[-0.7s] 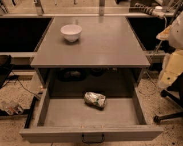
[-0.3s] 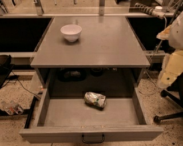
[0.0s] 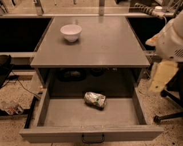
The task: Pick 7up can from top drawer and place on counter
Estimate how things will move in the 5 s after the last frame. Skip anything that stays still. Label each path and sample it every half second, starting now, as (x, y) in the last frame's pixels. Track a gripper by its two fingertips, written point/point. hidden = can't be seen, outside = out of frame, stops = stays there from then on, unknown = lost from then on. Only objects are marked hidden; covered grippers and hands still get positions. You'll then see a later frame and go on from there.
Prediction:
robot gripper: (152, 93)/(146, 43) (134, 107)/(128, 59) (124, 113)/(120, 68) (118, 114)/(118, 74) (111, 115)/(114, 79) (104, 115)/(109, 81) (99, 118)/(105, 84) (96, 121)/(102, 88) (95, 117)/(100, 92) (95, 113)/(98, 95) (95, 112)/(98, 95)

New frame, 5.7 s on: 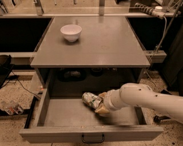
crumpled 7up can: (93, 101) (96, 95) (98, 90) (99, 77) (99, 61) (102, 48) (107, 41) (104, 46) (103, 48) (102, 48) (102, 49)
robot gripper: (96, 112)/(99, 95) (101, 107)/(103, 89) (103, 101)/(106, 83) (103, 89)/(107, 71) (104, 73)/(108, 54) (107, 58)/(111, 42) (110, 50)/(113, 38) (107, 55)/(110, 44) (106, 57)/(110, 46) (106, 58)/(111, 45) (105, 62)/(112, 43)

